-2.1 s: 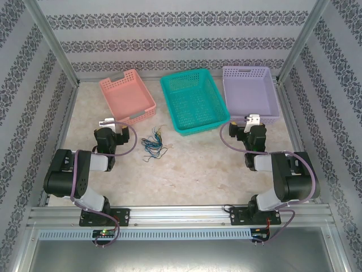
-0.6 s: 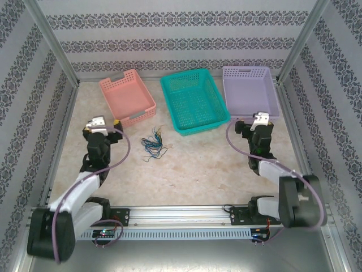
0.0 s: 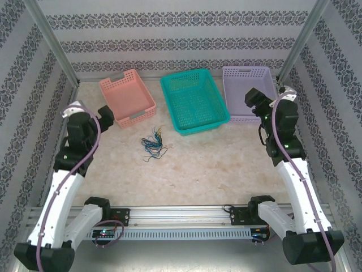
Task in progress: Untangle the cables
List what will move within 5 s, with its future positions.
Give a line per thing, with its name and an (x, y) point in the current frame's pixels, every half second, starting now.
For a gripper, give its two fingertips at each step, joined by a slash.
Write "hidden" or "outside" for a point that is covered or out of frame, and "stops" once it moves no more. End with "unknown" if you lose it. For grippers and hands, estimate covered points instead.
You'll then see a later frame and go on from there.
tangled blue and black cable bundle: (153, 145) (153, 145) (154, 145) (157, 148) (160, 151) (159, 144) (153, 145) (145, 150) (147, 154) (148, 156) (149, 157)
yellow cable: (158, 135) (158, 135) (159, 136) (162, 142) (169, 150) (178, 149) (192, 150) (202, 153) (191, 161) stops
blue cable: (154, 143) (154, 143) (155, 143) (160, 147) (166, 153) (169, 145) (174, 145) (178, 153) (177, 159) stops
black cable: (156, 148) (156, 148) (156, 148) (159, 151) (163, 155) (161, 147) (163, 146) (166, 150) (164, 159) stops
robot's left gripper: (85, 121)/(105, 110) (138, 156)/(148, 143) (148, 152)/(152, 143) (152, 148)/(153, 148) (159, 153)/(159, 153) (156, 139)/(156, 139) (149, 134)/(150, 134) (136, 148)/(137, 148) (140, 152)/(140, 152) (140, 154)/(140, 153) (142, 154)/(142, 154)
robot's right gripper: (252, 91)/(266, 100) (195, 139)/(210, 141) (193, 143)/(207, 144) (187, 149)/(200, 152) (167, 145)/(180, 153) (191, 150)/(192, 150) (211, 154)/(212, 154) (222, 151)/(223, 152) (216, 154)/(225, 159) (192, 160)/(202, 166) (192, 161)/(195, 171)

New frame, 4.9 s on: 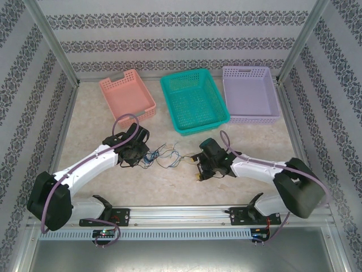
tangled blue and black cable bundle: (149, 157) (146, 155) (143, 154) stops
yellow cable: (186, 160) (210, 155) (239, 117) (228, 110) (203, 113) (191, 119) (183, 123) (201, 102) (201, 97) (200, 92) (195, 106)
blue cable: (176, 158) (187, 160) (242, 150) stops
black cable: (163, 160) (164, 160) (153, 154) stops
robot's left gripper: (142, 154)/(142, 154) (138, 153)/(138, 153) (133, 150)/(133, 150) (131, 137)/(142, 128) (173, 105)/(183, 100) (180, 100)/(180, 100) (183, 85)/(186, 84) (153, 82)/(171, 73) (170, 112)/(178, 104) (160, 114)/(169, 106) (147, 126)/(157, 117)
robot's right gripper: (193, 162)/(197, 174) (216, 153)/(216, 153) (246, 128)/(246, 129) (236, 116)/(236, 116) (209, 117)/(210, 117) (197, 123)/(198, 124) (189, 131)/(189, 131) (205, 106)/(205, 106) (203, 96)/(203, 97) (207, 96)/(207, 96) (196, 92)/(205, 99)

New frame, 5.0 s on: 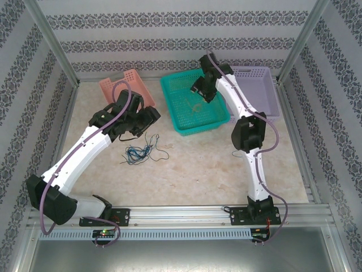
blue cable: (242, 150) (242, 150) (242, 150) (240, 150) (235, 147) (232, 136) (218, 122) (197, 126) (190, 130) (187, 132) (186, 133)
robot's left gripper: (148, 126)/(157, 117) (145, 131)/(156, 123) (158, 142)/(167, 137) (157, 142)/(166, 137) (157, 141)/(166, 136) (159, 139)/(168, 134) (169, 125)/(181, 113) (174, 122)/(180, 112) (179, 120)/(184, 114) (174, 126)/(182, 127) (180, 129)/(186, 132)
robot's right gripper: (196, 92)/(205, 99) (236, 109)/(245, 117) (245, 141)/(255, 147) (236, 143)/(245, 145) (241, 143)/(241, 143) (243, 130)/(243, 130) (224, 99)/(224, 99) (201, 106)/(201, 106) (194, 108)/(194, 108) (189, 109)/(190, 109) (187, 111)/(188, 110)

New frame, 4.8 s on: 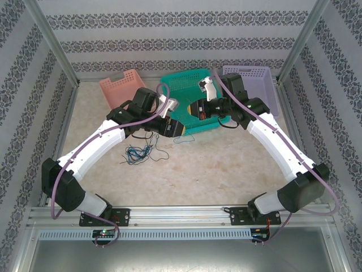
blue cable: (186, 133) (186, 134) (186, 134) (169, 125) (159, 121) (150, 118) (144, 104) (126, 84) (122, 85) (130, 100) (134, 113)
robot's left gripper: (177, 128)/(184, 131) (182, 130)/(187, 133) (183, 133)/(184, 134) (167, 117)/(167, 117) (134, 89)/(134, 89) (130, 82)/(130, 82) (123, 68)/(123, 68) (97, 35)/(97, 35) (90, 43)/(90, 43) (110, 62)/(110, 62) (123, 73)/(123, 73)
robot's right gripper: (188, 110)/(189, 110) (187, 110)/(188, 110) (187, 110)/(187, 110) (189, 114)/(190, 113) (181, 152)/(181, 152) (171, 155)/(171, 154) (167, 134)/(177, 131) (149, 105)/(156, 107) (139, 108)/(145, 110) (147, 112)/(153, 113) (173, 113)/(181, 115)

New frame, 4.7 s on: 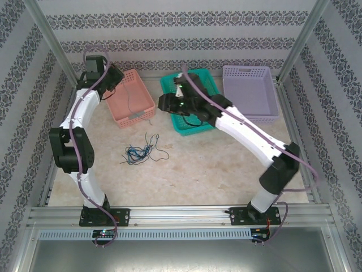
tangled blue and black cable bundle: (140, 154) (140, 154) (140, 154) (140, 154) (140, 154) (140, 154) (140, 154) (140, 154) (140, 154) (142, 155) (153, 160)
blue cable: (133, 106) (136, 118) (138, 130) (140, 120) (142, 96) (136, 91) (136, 104) (135, 116) stops
black cable: (152, 152) (152, 152) (152, 152) (152, 152) (152, 152) (152, 152) (152, 152) (152, 152) (152, 152) (153, 153) (163, 161)
pink plastic basket: (127, 98) (130, 103) (132, 107) (133, 110) stops
robot's left gripper: (120, 74)/(120, 74) (135, 93)/(135, 93) (141, 116)/(141, 116) (146, 87)/(146, 87) (129, 49)/(129, 49) (123, 57)/(123, 57) (131, 88)/(131, 88) (125, 96)/(133, 88) (123, 115)/(135, 106) (130, 158)/(139, 148) (146, 163)/(146, 163)
robot's right gripper: (160, 104)/(167, 106) (177, 117)/(185, 119) (182, 118)/(190, 120) (183, 120)/(191, 122) (186, 121)/(194, 123) (186, 122)/(194, 124) (186, 123)/(194, 125) (185, 124)/(193, 126) (185, 137)/(193, 137) (171, 155)/(180, 154) (179, 162)/(189, 163)

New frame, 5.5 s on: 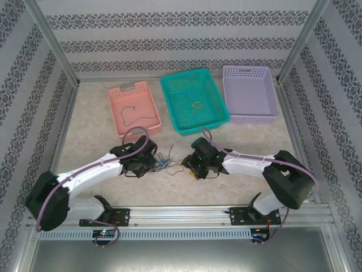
tangled blue and black cable bundle: (159, 164) (155, 164) (154, 165) (151, 163) (147, 161) (146, 160) (144, 160) (141, 160) (144, 157) stops
black cable: (169, 165) (163, 168) (162, 168) (168, 161) (188, 147) (210, 128) (237, 105) (265, 82) (251, 69) (221, 89) (219, 104)
robot's left gripper: (151, 166)/(151, 166) (147, 167)/(147, 167) (147, 168)/(147, 168) (142, 165)/(142, 165) (137, 164)/(137, 164) (137, 163)/(137, 163) (133, 163)/(133, 163) (130, 165)/(131, 164) (132, 149)/(145, 142) (142, 102)/(155, 91) (186, 75)/(192, 67)
robot's right gripper: (184, 166)/(190, 173) (174, 166)/(179, 174) (169, 175)/(173, 184) (185, 164)/(185, 164) (232, 135)/(232, 135) (254, 107)/(254, 108) (268, 83)/(268, 84) (284, 42)/(284, 42) (276, 31)/(277, 32) (240, 48)/(240, 48) (228, 68)/(229, 68)

